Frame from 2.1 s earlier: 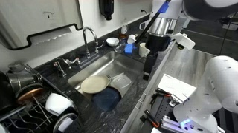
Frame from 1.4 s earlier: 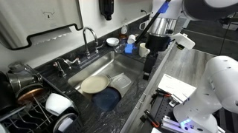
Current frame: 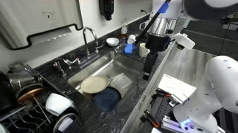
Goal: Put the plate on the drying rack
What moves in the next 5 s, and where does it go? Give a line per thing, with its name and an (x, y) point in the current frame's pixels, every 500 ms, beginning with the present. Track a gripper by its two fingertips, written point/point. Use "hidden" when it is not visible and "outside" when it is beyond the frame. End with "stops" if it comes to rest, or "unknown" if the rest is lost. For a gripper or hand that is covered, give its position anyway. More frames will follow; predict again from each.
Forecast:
gripper: (149, 69)/(145, 78) (149, 69)/(145, 78) (145, 67)/(143, 78) (126, 63)/(127, 75) (122, 64)/(125, 76) (112, 64)/(118, 75) (97, 74)/(105, 84) (100, 77)/(108, 84) (102, 77)/(110, 83) (98, 84)/(106, 89) (98, 89)/(104, 93)

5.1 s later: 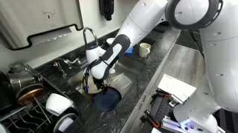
beige plate: (95, 84) (95, 83) (95, 82) (95, 81) (95, 81) (94, 80) (95, 76) (91, 74) (87, 72) (83, 70) (82, 65)
gripper: (99, 89)/(104, 93) (100, 90)/(102, 92) (100, 88)/(101, 89) (101, 84)/(102, 84) (104, 84)/(105, 84) (105, 80)/(105, 81) (108, 76)/(109, 77) (109, 78)/(110, 78) (102, 83)/(103, 83) (94, 72)/(94, 72) (94, 71)/(94, 72)

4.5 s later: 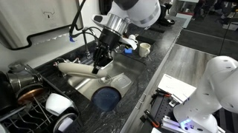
beige plate: (83, 71) (82, 65) (82, 60) (82, 57) (82, 57) (70, 52) (55, 49) (40, 51) (25, 52) (10, 72) (0, 91)
gripper: (94, 72)/(95, 73) (94, 71)/(94, 72) (89, 62)/(89, 63) (84, 48)/(84, 48) (84, 49)/(84, 49) (77, 42)/(76, 41) (59, 38)/(58, 37) (29, 43)/(28, 42) (28, 42)/(27, 42) outside outside

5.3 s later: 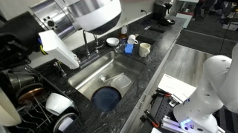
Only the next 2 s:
beige plate: (0, 97) (9, 99) (9, 107) (12, 115) (17, 117)

